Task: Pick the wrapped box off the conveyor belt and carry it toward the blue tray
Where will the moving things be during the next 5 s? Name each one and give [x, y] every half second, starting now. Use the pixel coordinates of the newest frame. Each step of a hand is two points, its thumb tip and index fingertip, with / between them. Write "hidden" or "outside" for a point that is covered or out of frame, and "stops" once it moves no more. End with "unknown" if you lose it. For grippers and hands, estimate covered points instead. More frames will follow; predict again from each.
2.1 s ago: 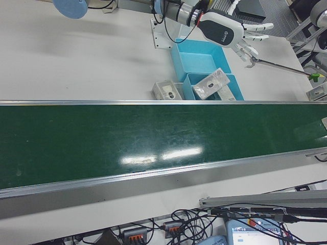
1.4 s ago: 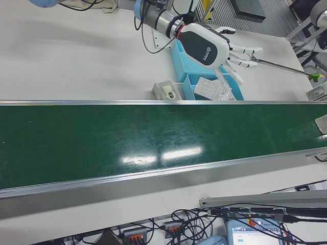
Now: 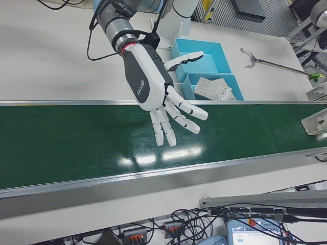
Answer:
plastic-wrapped white box: [323, 121] [320, 121] [316, 120] [312, 120] [307, 120] [301, 121] [296, 121] [289, 121] [283, 121] [276, 122] [270, 122]
white five-fingered robot hand: [203, 54]/[207, 116] [195, 59]/[197, 121] [187, 64]/[187, 126] [194, 70]/[197, 129] [212, 76]/[220, 131] [213, 76]/[222, 132] [214, 77]/[223, 133] [212, 84]/[220, 140] [210, 88]/[218, 143] stops

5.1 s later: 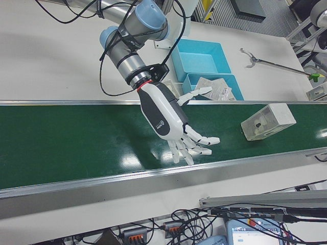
plastic-wrapped white box: [268, 122] [261, 122] [254, 122] [247, 123] [239, 123] [231, 123] [224, 122] [217, 121] [229, 101] [244, 53] [250, 12]
white five-fingered robot hand: [212, 89]/[219, 140] [211, 92]/[220, 142] [211, 96]/[222, 143] [215, 95]/[227, 140] [219, 95]/[233, 137] [220, 96]/[234, 136] [221, 99]/[234, 135] [222, 102]/[235, 135] [233, 82]/[245, 113] [240, 37]/[258, 63] [240, 0]/[263, 21]

